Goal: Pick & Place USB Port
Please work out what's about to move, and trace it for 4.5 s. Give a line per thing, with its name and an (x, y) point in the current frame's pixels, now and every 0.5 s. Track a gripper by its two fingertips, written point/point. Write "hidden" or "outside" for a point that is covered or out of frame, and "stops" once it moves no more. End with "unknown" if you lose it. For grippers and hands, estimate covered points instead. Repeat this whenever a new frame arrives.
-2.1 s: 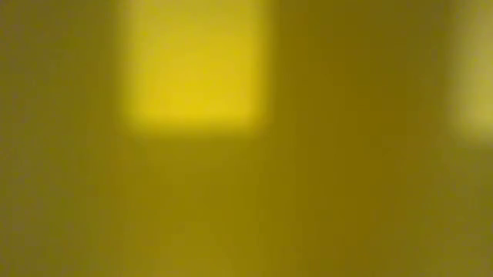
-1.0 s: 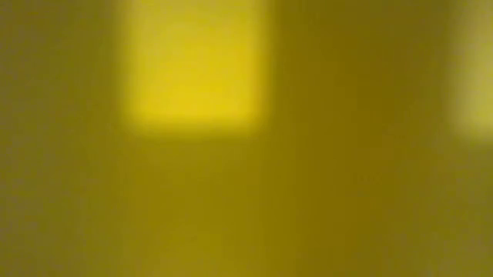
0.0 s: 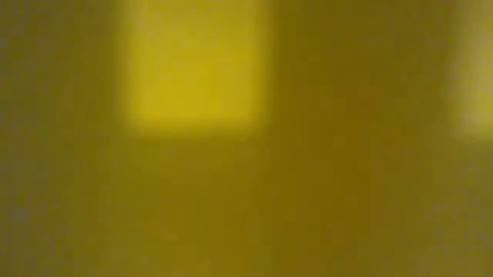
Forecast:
yellow plastic basket: (246, 138) (246, 138) (246, 138) (246, 138) (236, 138) (150, 135) (117, 132) stops
gripper: outside outside outside outside outside (300, 42)/(298, 32) (312, 18)/(308, 2) (310, 17)/(304, 5) (292, 24)/(291, 10) (282, 28)/(283, 14)

